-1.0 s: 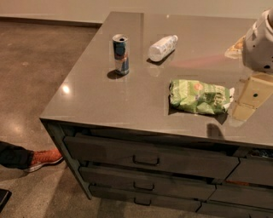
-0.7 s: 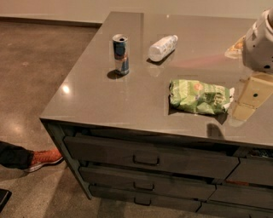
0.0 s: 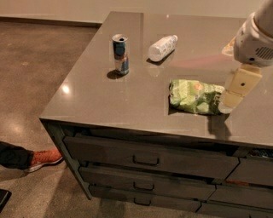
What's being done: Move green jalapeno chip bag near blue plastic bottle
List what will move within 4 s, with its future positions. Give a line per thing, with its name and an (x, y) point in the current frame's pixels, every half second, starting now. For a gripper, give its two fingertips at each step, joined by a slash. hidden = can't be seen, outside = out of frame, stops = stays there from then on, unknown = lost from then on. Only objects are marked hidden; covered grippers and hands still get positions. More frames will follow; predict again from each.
green jalapeno chip bag: (200, 97) (200, 97) (200, 97) (200, 97) (199, 92) (195, 83) (189, 69) (187, 64) (186, 63)
robot gripper: (224, 111)/(223, 52) (218, 109)/(219, 59) (214, 110)/(216, 71) (211, 108)/(212, 87) (209, 97)/(210, 88) (205, 84)/(206, 79) (198, 70)/(199, 65) (194, 65)/(195, 61) (193, 65)/(194, 60)

